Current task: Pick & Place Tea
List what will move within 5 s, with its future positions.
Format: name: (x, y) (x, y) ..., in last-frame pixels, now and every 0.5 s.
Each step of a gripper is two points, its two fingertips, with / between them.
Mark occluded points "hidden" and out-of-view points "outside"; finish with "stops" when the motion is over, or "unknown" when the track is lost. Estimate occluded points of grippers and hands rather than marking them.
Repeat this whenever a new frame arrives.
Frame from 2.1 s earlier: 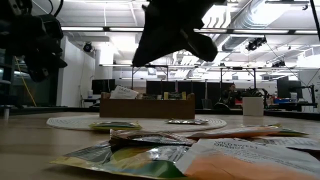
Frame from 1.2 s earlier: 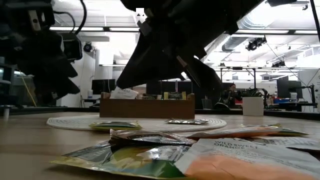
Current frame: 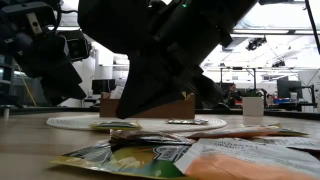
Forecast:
green and yellow tea packet: (115, 126) (116, 125) (116, 123) (116, 122) (116, 121) (116, 121) (116, 121) (115, 120) (113, 120) stops
robot's left gripper: (84, 88)/(80, 73) (85, 88)/(81, 74) (85, 88)/(81, 73) (91, 81)/(89, 64) (102, 103)/(105, 87) (102, 116)/(104, 101) (109, 111)/(110, 96) (107, 104)/(108, 86) (106, 102)/(107, 94) (99, 102)/(99, 102) (99, 102)/(99, 102)
robot's right gripper: (119, 115)/(119, 115) (118, 117)/(118, 117) (126, 131)/(126, 131) (127, 133)/(127, 133) (125, 132)/(125, 132) (124, 132)/(124, 132) (124, 132)/(124, 132) (124, 133)/(124, 133) (124, 133)/(124, 133) (121, 131)/(121, 131) (110, 78)/(110, 78)

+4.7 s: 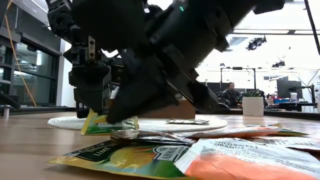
green and yellow tea packet: (110, 120) (111, 120) (137, 73) (146, 55) (155, 37) (152, 43) (155, 43) (155, 43) (155, 42) (170, 52) (176, 58)
robot's left gripper: (99, 102)/(99, 102) (100, 99)/(100, 99) (122, 49)/(122, 49) (140, 29)/(140, 29) (143, 23)/(143, 23) (140, 29)/(140, 29) (144, 26)/(144, 26) (144, 26)/(144, 26) (144, 27)/(144, 26) (136, 35)/(134, 31) (117, 30)/(116, 22)
robot's right gripper: (108, 119)/(108, 119) (120, 30)/(120, 30) outside outside (172, 11)/(174, 13) (164, 18)/(170, 26) (159, 30)/(165, 37) (160, 32)/(162, 34) (161, 32)/(161, 32) (174, 42)/(174, 42) (184, 43)/(184, 43)

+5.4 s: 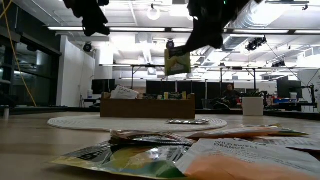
green and yellow tea packet: (178, 61) (179, 71) (175, 88) (175, 92) (175, 97) (175, 99) stops
robot's left gripper: (109, 28)/(107, 16) (112, 26)/(110, 12) (116, 24)/(115, 10) (117, 23)/(116, 9) (119, 21)/(118, 6) (119, 21)/(118, 6) (121, 21)/(121, 7) (135, 38)/(133, 25) (168, 61)/(165, 53) (178, 82)/(175, 77) (182, 94)/(177, 93)
robot's right gripper: (183, 53)/(183, 53) (184, 64)/(184, 64) (179, 79)/(179, 79) (180, 82)/(180, 82) (180, 88)/(180, 89) (181, 91)/(181, 92) (178, 82)/(180, 84) (192, 54)/(194, 58) (212, 47)/(212, 53) (218, 60)/(221, 69) (220, 59)/(223, 70)

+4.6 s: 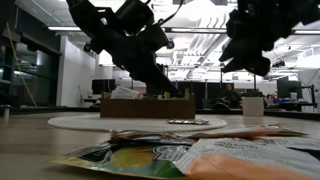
green and yellow tea packet: (187, 122) (187, 122) (187, 122) (187, 121) (187, 121) (185, 121) (183, 121) (183, 120) (182, 118) (182, 116) hidden
robot's left gripper: (178, 85)/(175, 81) (183, 94)/(179, 93) (183, 96)/(180, 97) (183, 108)/(180, 110) (178, 115)/(174, 118) (172, 120)/(169, 123) (171, 122)/(168, 125) stops
robot's right gripper: (219, 61)/(221, 72) (220, 58)/(223, 69) (219, 58)/(222, 69) (218, 58)/(221, 69) (217, 58)/(222, 69) (207, 71)/(213, 83) (208, 100)/(218, 112) (202, 113)/(211, 123) (179, 117)/(189, 127) (180, 119)/(187, 124) (184, 114)/(187, 116)

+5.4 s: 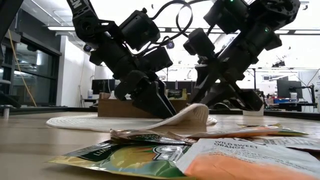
green and yellow tea packet: hidden hidden hidden (197, 94) (200, 96) (200, 96) (208, 100) (197, 114) stops
round white woven placemat: (134, 120) (140, 117) (146, 114) (151, 112) (153, 112) (153, 112) (151, 120) stops
robot's right gripper: (188, 105)/(193, 110) (191, 107)/(191, 107) (204, 87)/(205, 87) (212, 85)/(212, 85) (214, 87)/(214, 87) (214, 87)/(214, 87) (213, 86)/(216, 89) (214, 87)/(214, 87) (211, 93)/(217, 99) (209, 91)/(223, 103) (209, 91)/(223, 103)

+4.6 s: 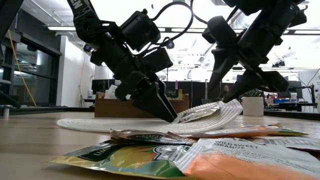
green and yellow tea packet: (197, 114) (197, 114) (195, 117) (194, 115) (191, 111) (191, 109) (206, 87) (225, 66) (227, 53) (206, 47) (188, 49)
robot's left gripper: (169, 123)/(166, 126) (169, 123)/(166, 126) (169, 123)/(166, 126) (169, 123)/(166, 126) (169, 123)/(166, 126) (169, 122)/(166, 126) (178, 107)/(176, 107) (190, 64)/(190, 59) (154, 38)/(153, 28) (131, 12)/outside (121, 12)/outside
robot's right gripper: (209, 91)/(223, 103) (208, 95)/(222, 107) (202, 105)/(215, 115) (201, 106)/(211, 113) (198, 104)/(201, 108) (197, 102)/(197, 102) (208, 77)/(208, 77) (232, 50)/(232, 50) (236, 49)/(236, 50) (209, 39)/(209, 39) (187, 39)/(187, 39)

